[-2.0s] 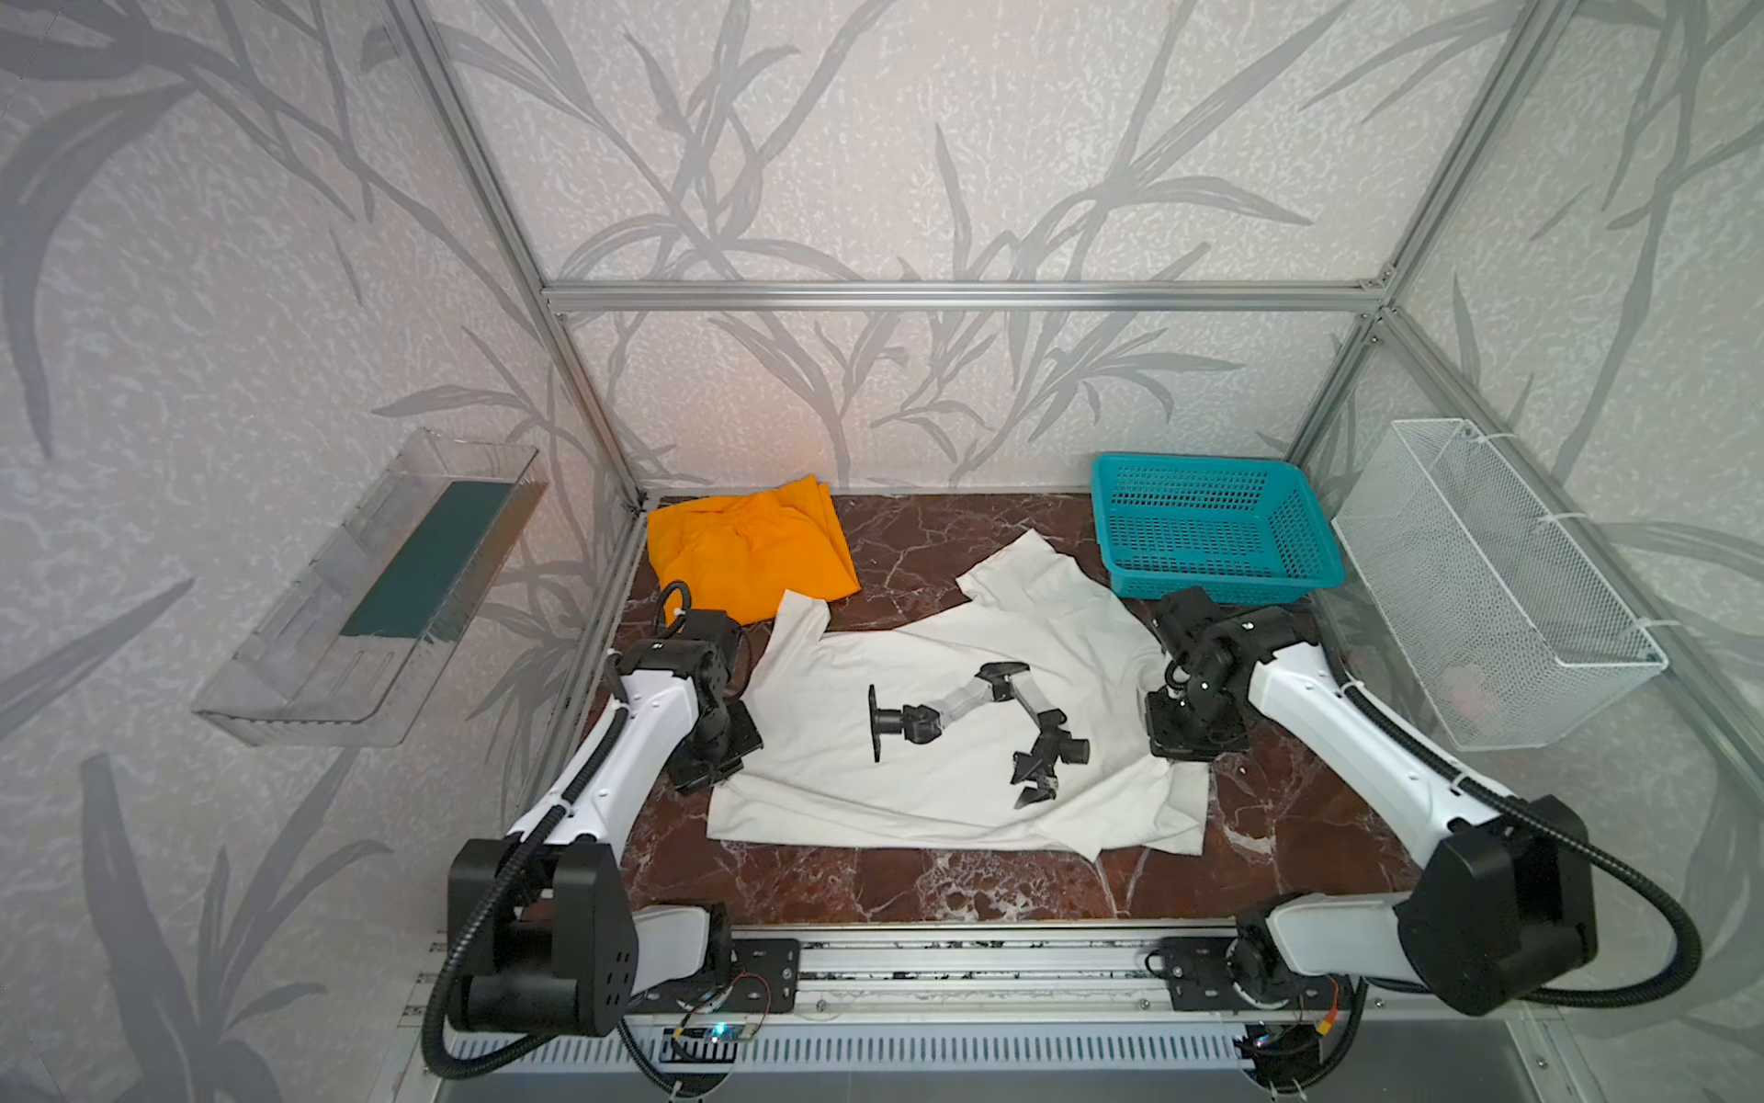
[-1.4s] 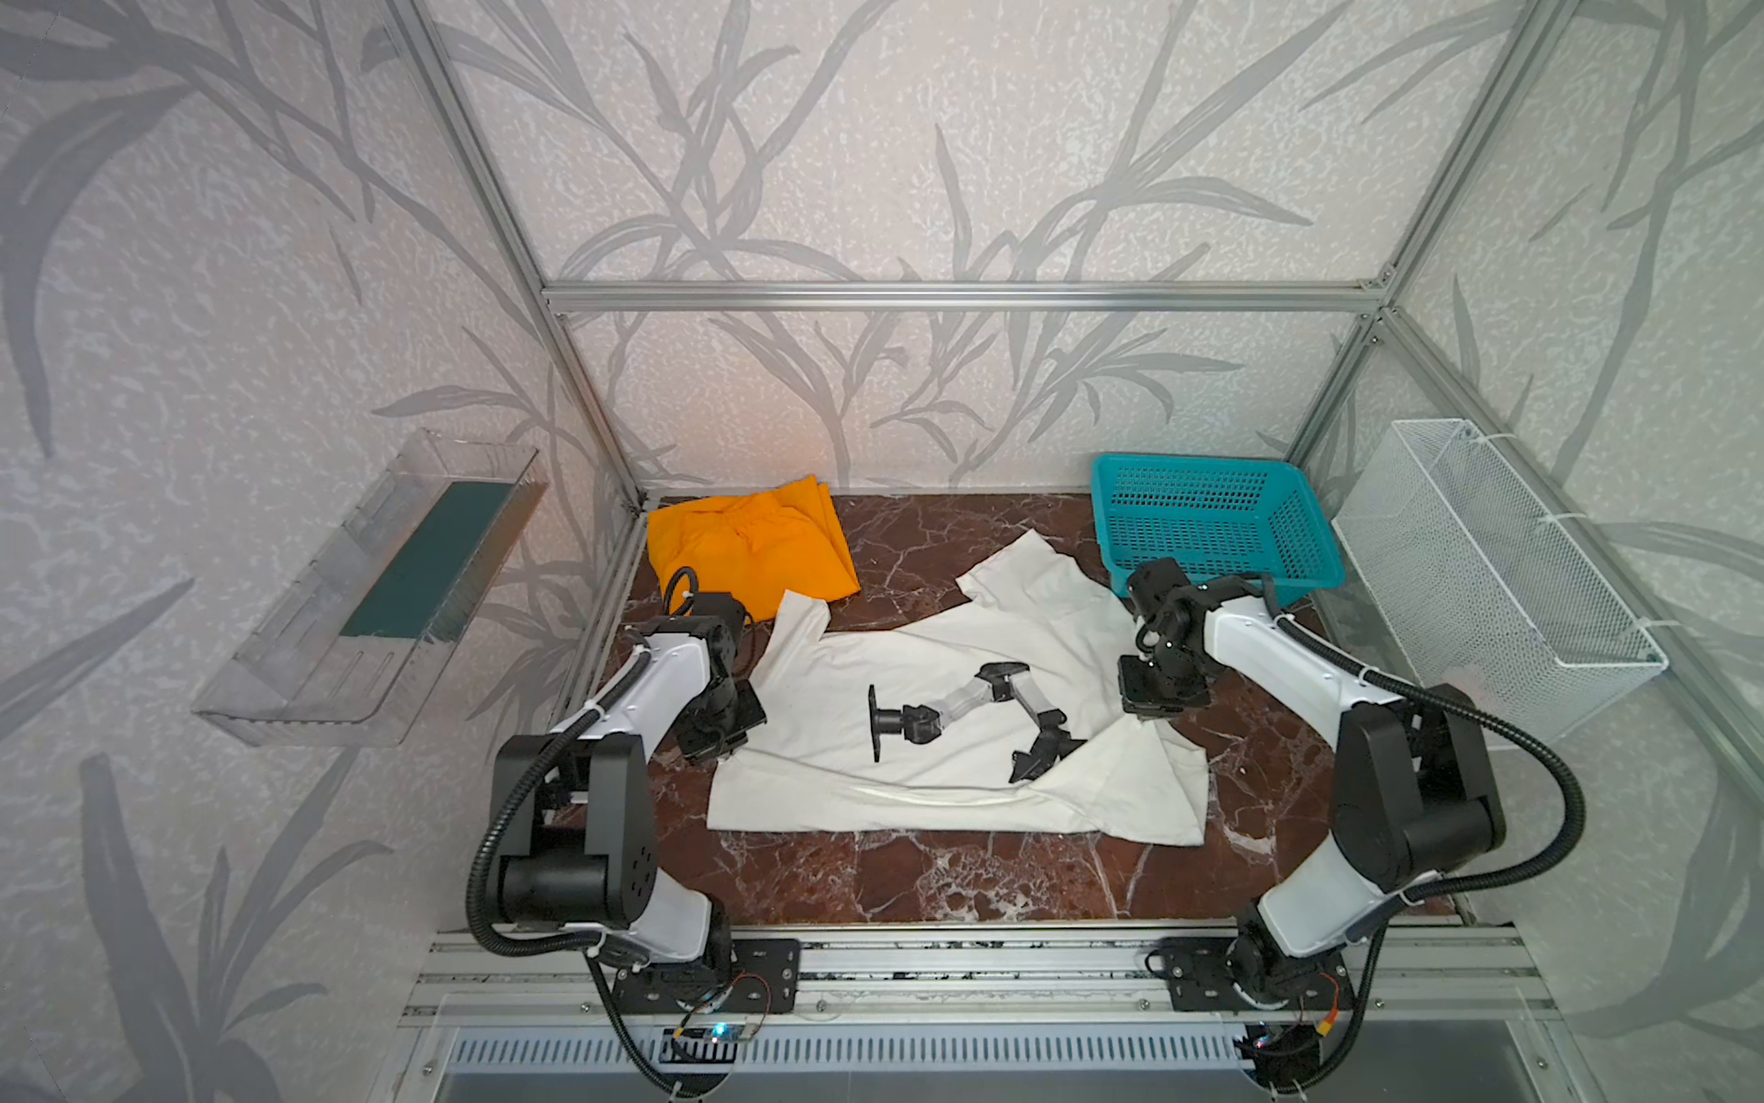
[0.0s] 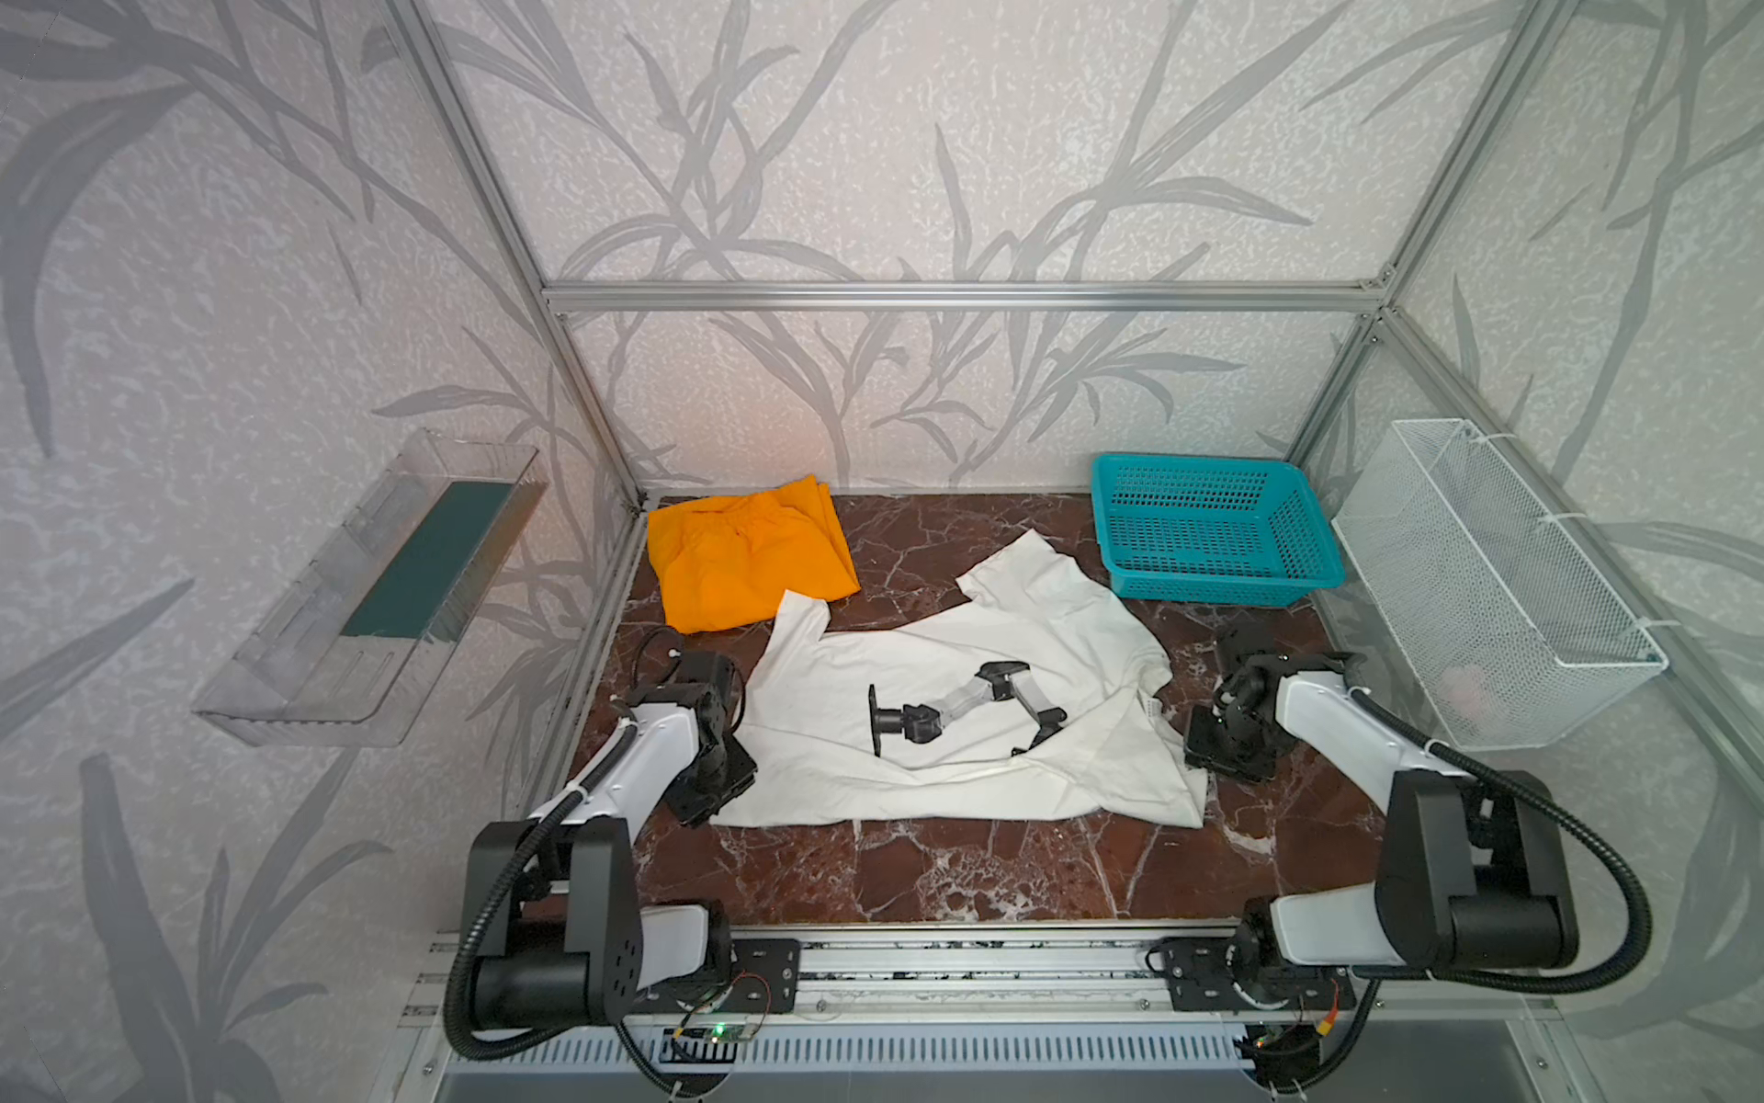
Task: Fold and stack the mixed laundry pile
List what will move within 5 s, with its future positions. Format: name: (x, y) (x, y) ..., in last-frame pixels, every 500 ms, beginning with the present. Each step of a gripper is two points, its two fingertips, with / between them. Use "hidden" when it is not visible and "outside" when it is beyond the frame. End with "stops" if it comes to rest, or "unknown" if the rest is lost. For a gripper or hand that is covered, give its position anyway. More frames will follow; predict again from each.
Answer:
robot's left gripper: (705, 816)/(731, 796) (727, 807)/(728, 807) (726, 806)/(726, 806) (717, 806)/(734, 793) (716, 736)/(734, 724) (750, 802)/(757, 798) stops
robot's right gripper: (1189, 765)/(1219, 775) (1193, 761)/(1197, 764) (1235, 783)/(1235, 783) (1203, 742)/(1236, 756) (1073, 759)/(1100, 749) (1060, 799)/(1080, 788) (1065, 809)/(1077, 802) (1060, 743)/(1061, 743) (1048, 714)/(1059, 705) (1124, 696)/(1150, 691) (1129, 713)/(1147, 714)

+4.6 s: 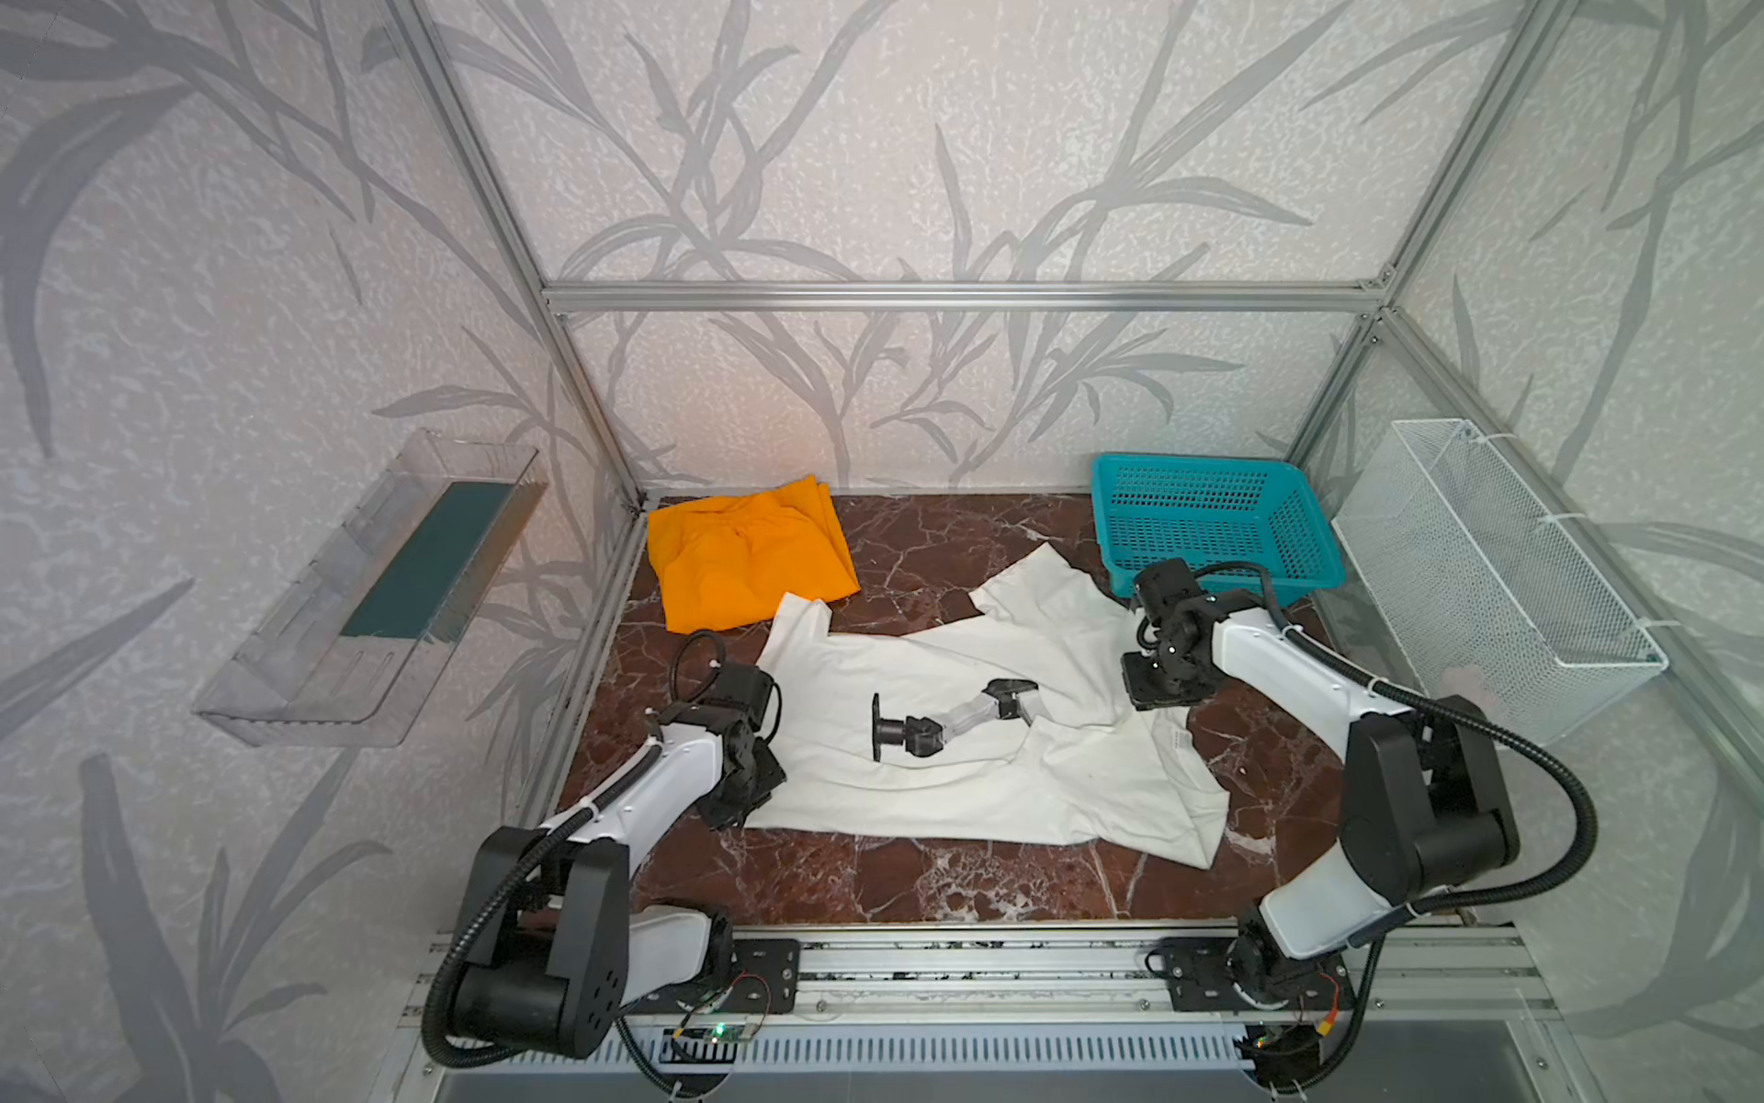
white printed T-shirt: (987, 725) (987, 725) (987, 725) (987, 725) (987, 725) (987, 725) (985, 727) (980, 730) (972, 746) (964, 765) (962, 769)
robot's left gripper: (746, 804)/(751, 801) (746, 804)/(751, 801) (746, 804)/(751, 801) (747, 804)/(751, 801) (747, 804)/(751, 801) (745, 798)/(762, 786) (787, 693)/(795, 689) (768, 725)/(772, 722) (746, 787)/(751, 783) (719, 702)/(740, 688) (700, 685)/(724, 671)
robot's right gripper: (1132, 701)/(1156, 699) (1131, 719)/(1149, 721) (1138, 726)/(1156, 730) (1144, 750)/(1153, 752) (1168, 750)/(1168, 751) (1167, 744)/(1191, 748) (1128, 691)/(1152, 694) (1126, 735)/(1151, 739) (1129, 761)/(1154, 766) (1116, 666)/(1144, 668) (1065, 598)/(1089, 598)

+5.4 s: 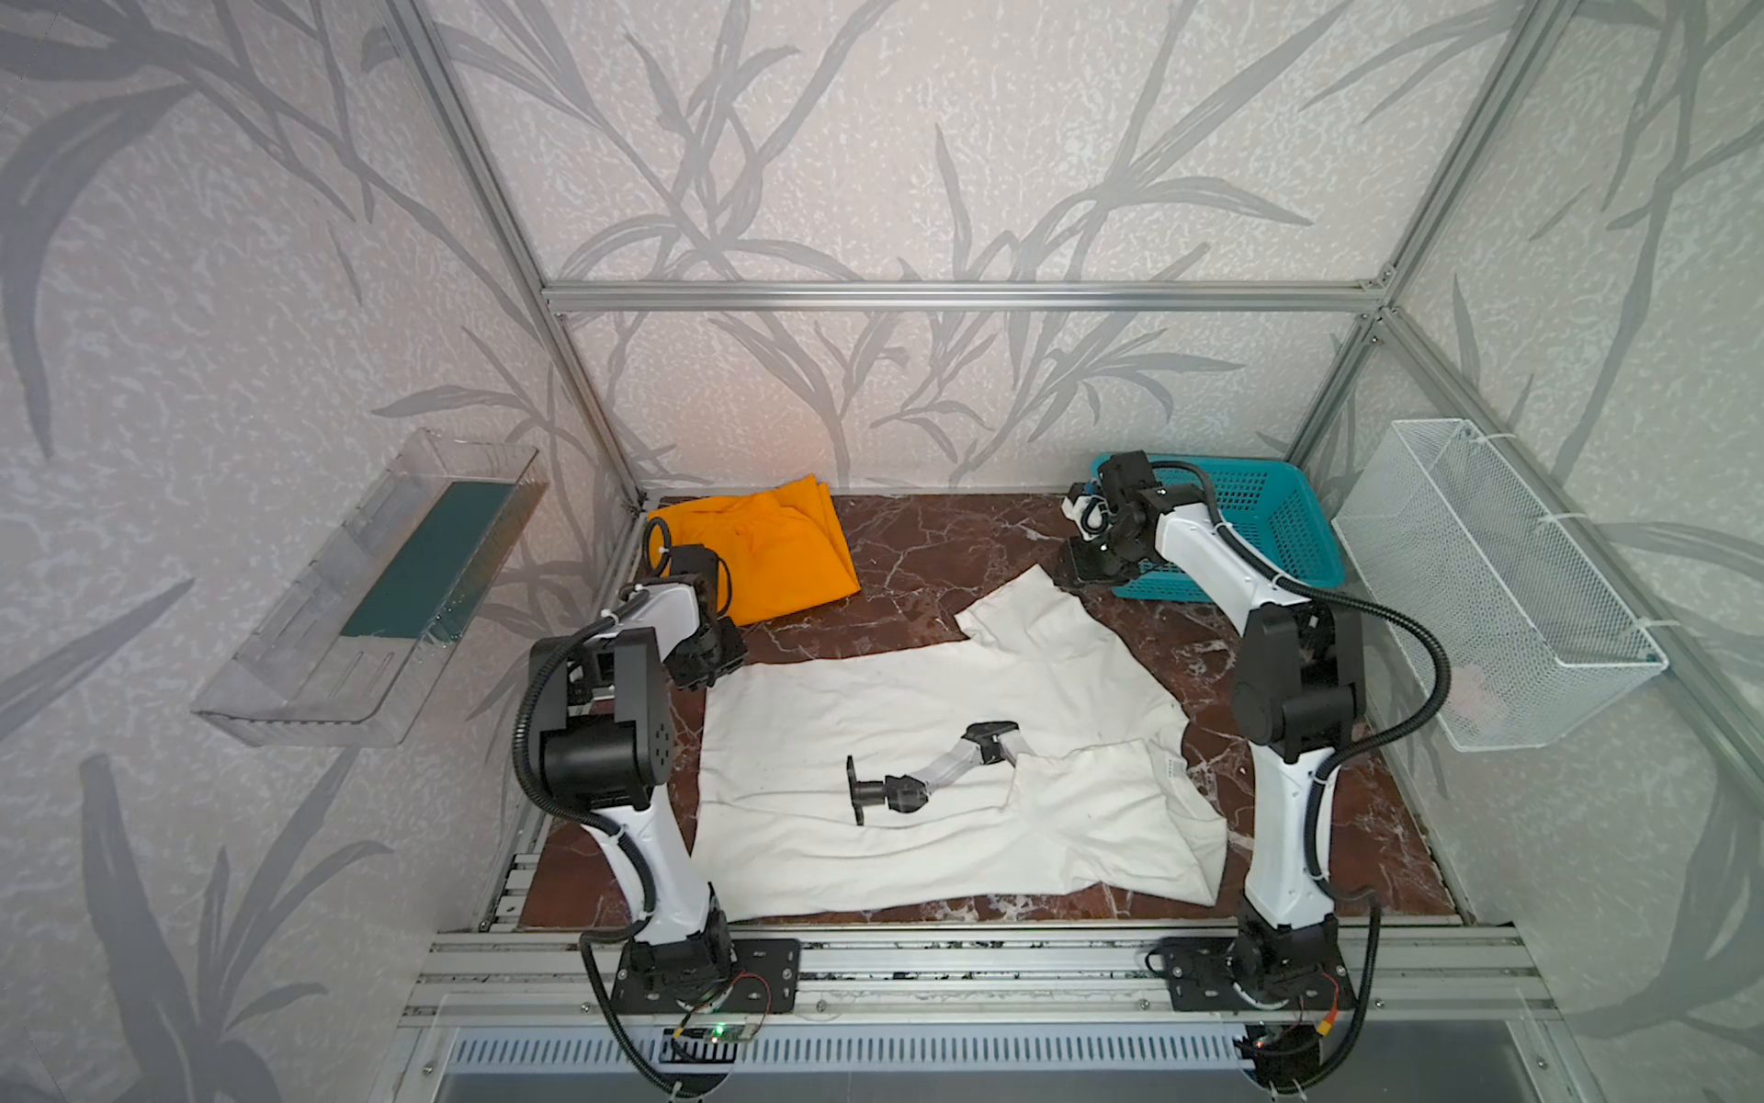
white printed T-shirt: (962, 769) (962, 769) (962, 769) (962, 769) (962, 769) (962, 769) (954, 750) (943, 725) (940, 731) (938, 761) (937, 767)
robot's left gripper: (706, 680)/(725, 670) (709, 674)/(715, 671) (710, 674)/(710, 674) (710, 674)/(710, 674) (710, 674)/(710, 674) (710, 674)/(710, 674) (704, 638)/(704, 638) (695, 628)/(695, 628) (699, 661)/(699, 661) (700, 733)/(700, 733) (693, 746)/(700, 743)
robot's right gripper: (1055, 580)/(1078, 579) (1047, 576)/(1070, 575) (1022, 567)/(1046, 565) (1023, 582)/(1047, 578) (1022, 575)/(1043, 572) (1031, 569)/(1032, 569) (1040, 531)/(1040, 531) (1053, 514)/(1053, 514) (1080, 564)/(1080, 564) (1117, 678)/(1118, 677) (1127, 727)/(1137, 725)

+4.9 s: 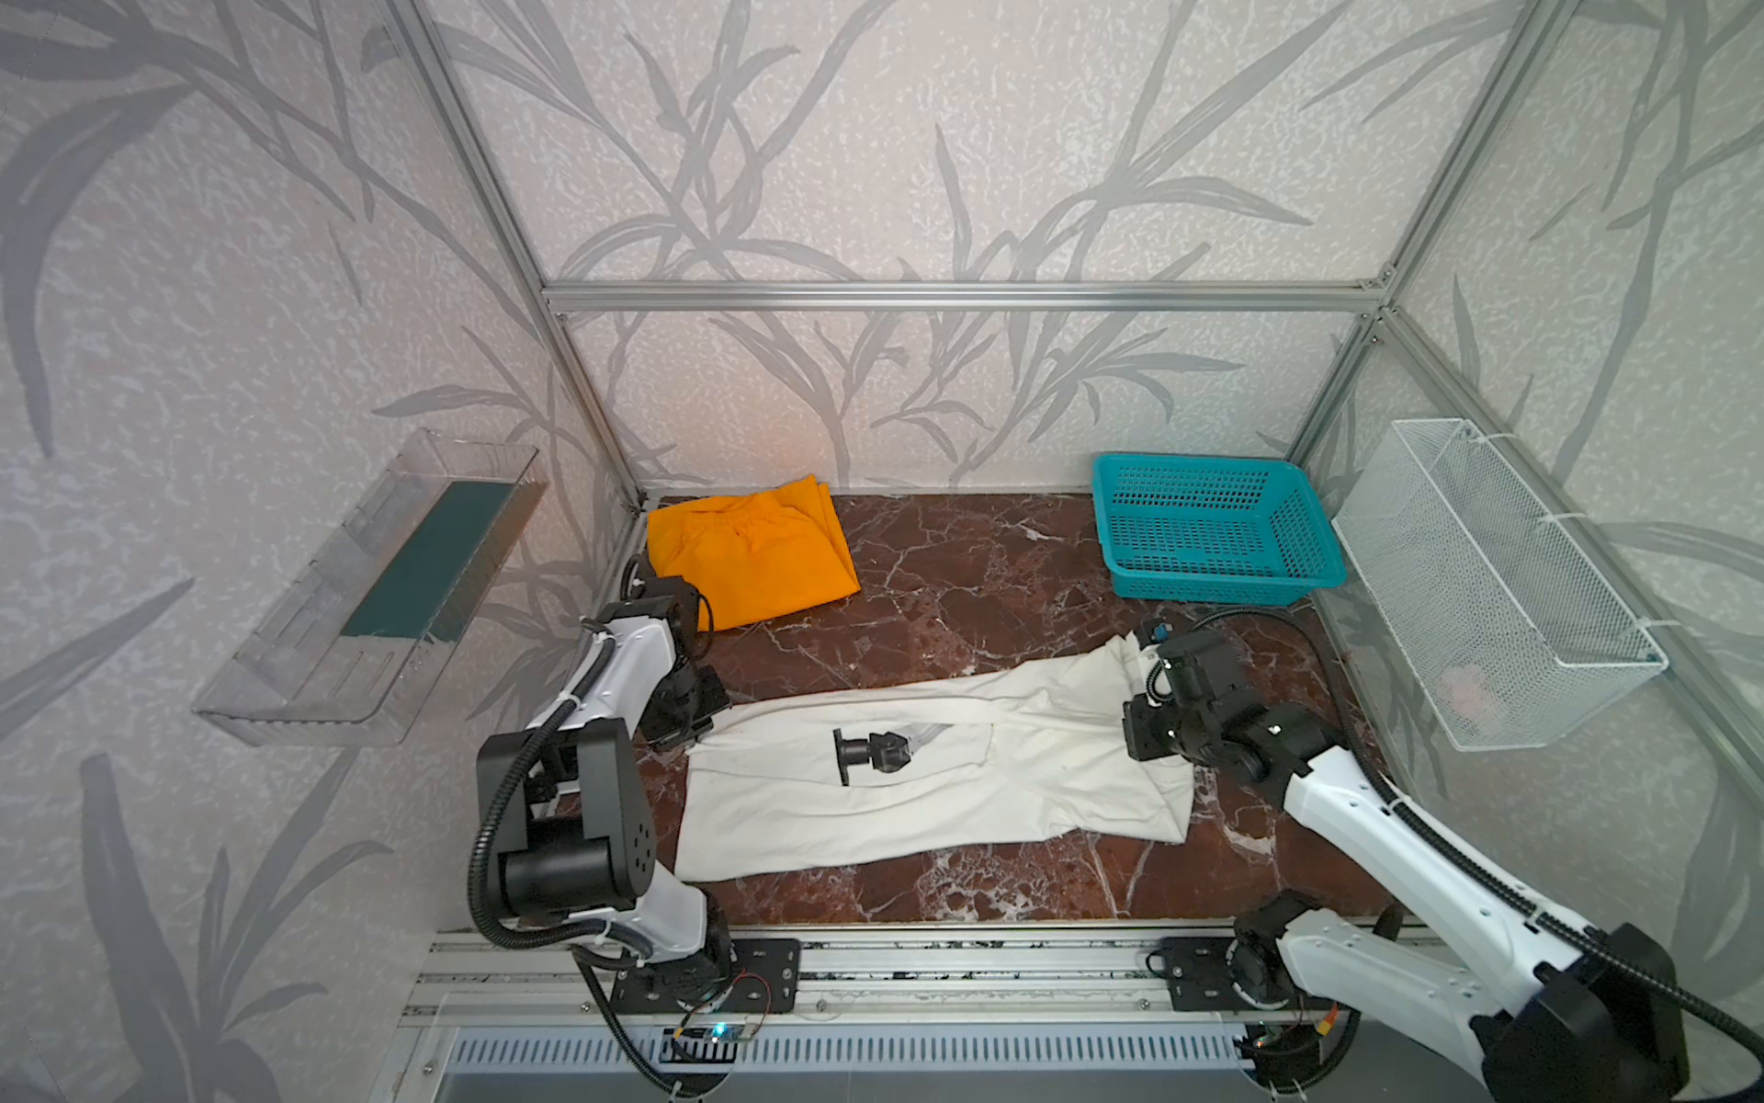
robot's left gripper: (695, 741)/(696, 740) (685, 736)/(702, 728) (689, 731)/(705, 723) (689, 734)/(704, 726) (684, 737)/(699, 729) (680, 739)/(695, 731) (684, 737)/(700, 727) (698, 747)/(698, 747) (696, 739)/(696, 739) (676, 760)/(696, 748) (691, 776)/(691, 776)
robot's right gripper: (1128, 714)/(1130, 714) (1095, 730)/(1124, 723) (1036, 702)/(1061, 693) (1027, 705)/(1039, 700) (1035, 715)/(1036, 715) (1033, 802)/(1054, 793) (1105, 724)/(1134, 723) (1096, 708)/(1125, 710) (1094, 696)/(1118, 698) stops

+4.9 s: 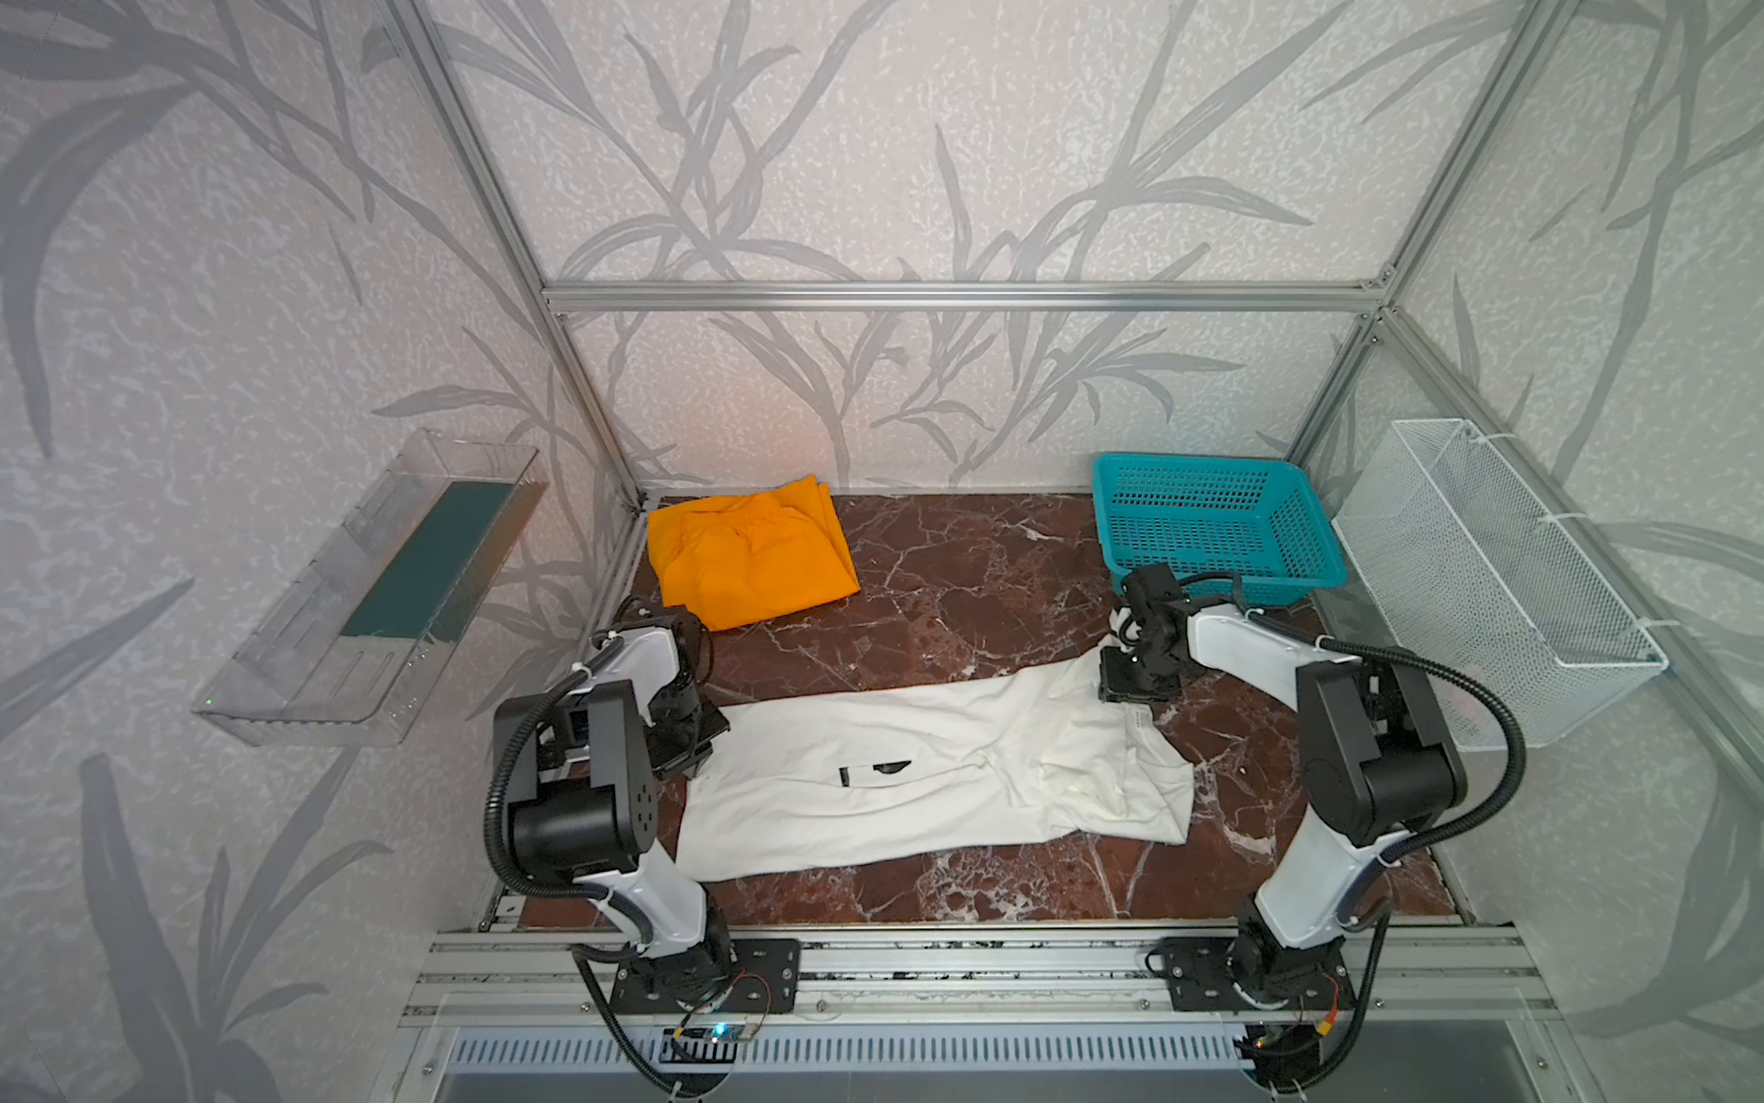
robot's left gripper: (691, 777)/(691, 777) (689, 765)/(689, 765) (682, 798)/(702, 785) (696, 792)/(701, 789) (688, 761)/(688, 761) (689, 790)/(699, 784) (699, 785)/(699, 785) (687, 728)/(687, 728) (693, 762)/(693, 762) stops

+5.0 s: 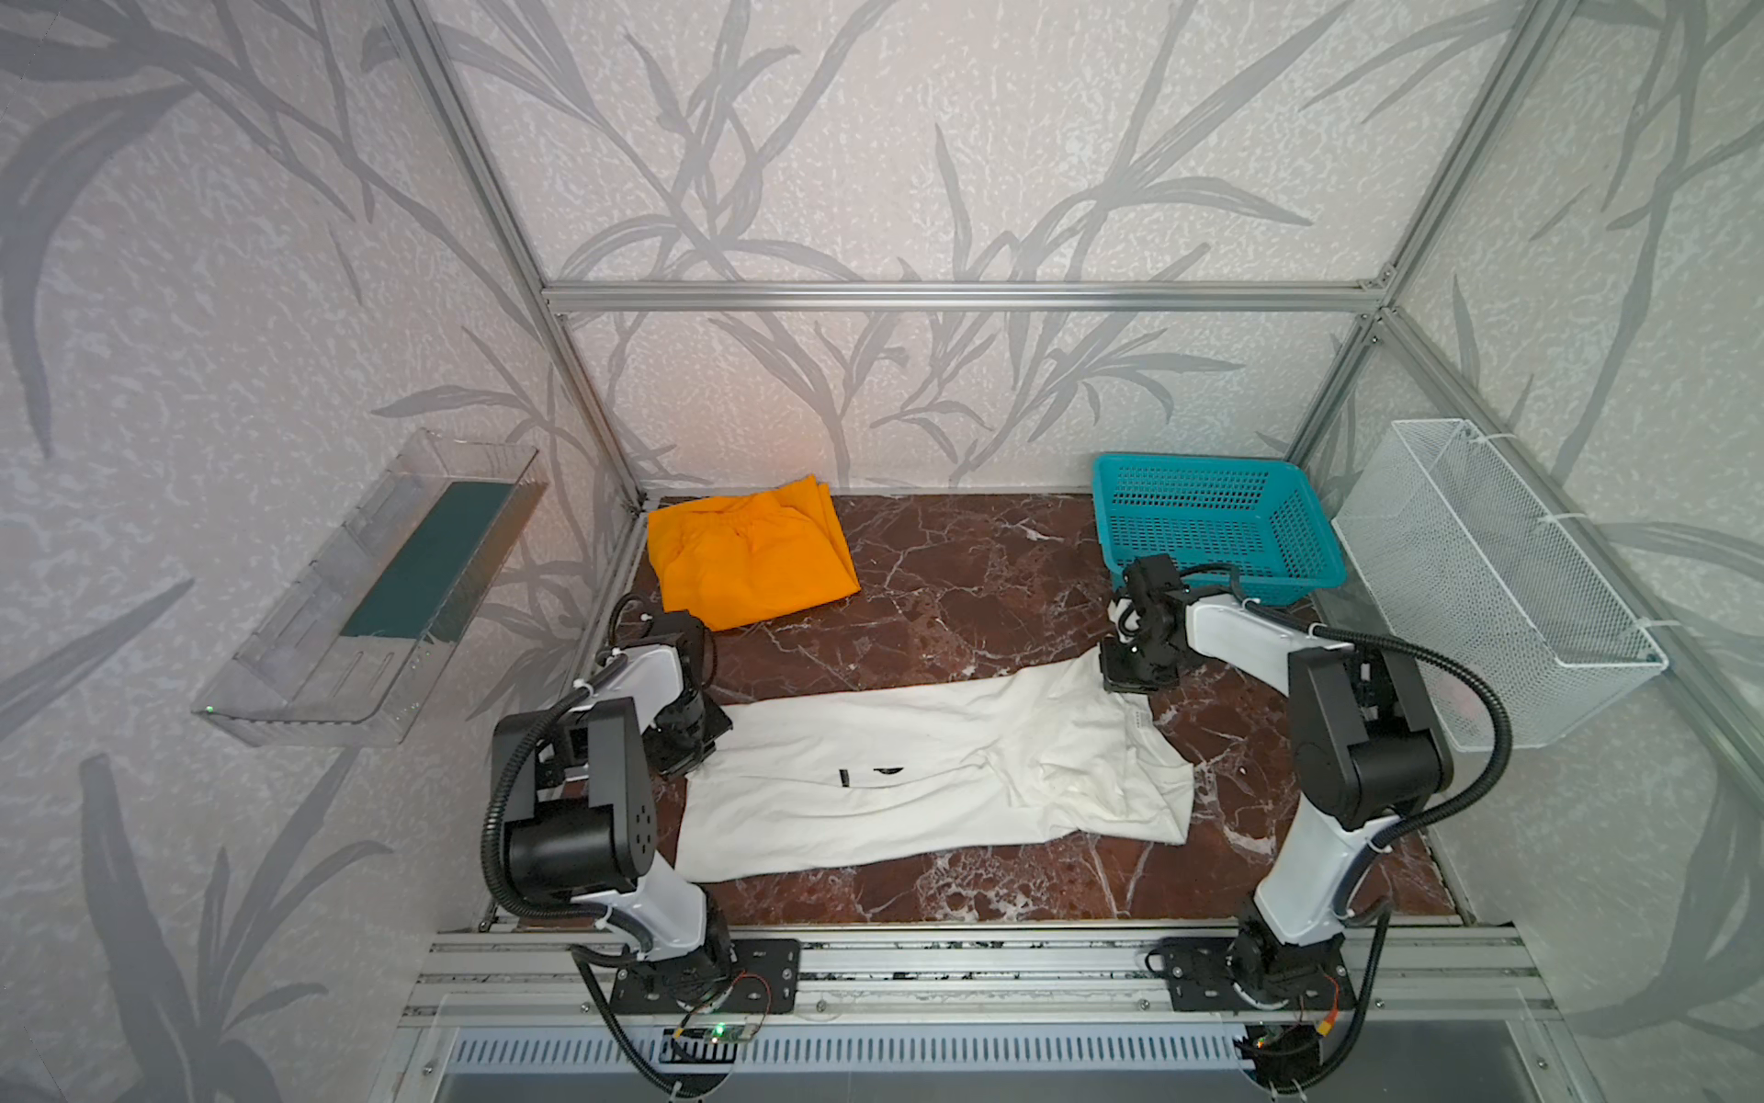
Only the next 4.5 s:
white printed T-shirt: (937, 767) (948, 753) (951, 751) (943, 746) (892, 726) (860, 705) (854, 700) (861, 694) stops
robot's left gripper: (695, 765)/(695, 765) (699, 761)/(699, 761) (697, 756)/(710, 745) (684, 687)/(719, 664) (682, 674)/(721, 653) (698, 683)/(735, 663) (710, 680)/(746, 661) (715, 677)/(751, 659) (717, 688)/(752, 668) (706, 698)/(742, 679)
robot's right gripper: (1106, 686)/(1115, 687) (1139, 647)/(1140, 647) (1132, 662)/(1159, 665) (1089, 720)/(1114, 719) (1006, 674)/(1027, 672) (951, 590)/(975, 585) (1017, 647)/(1040, 645) (1012, 621)/(1026, 623) (1016, 545)/(1036, 547) (975, 655)/(1010, 653)

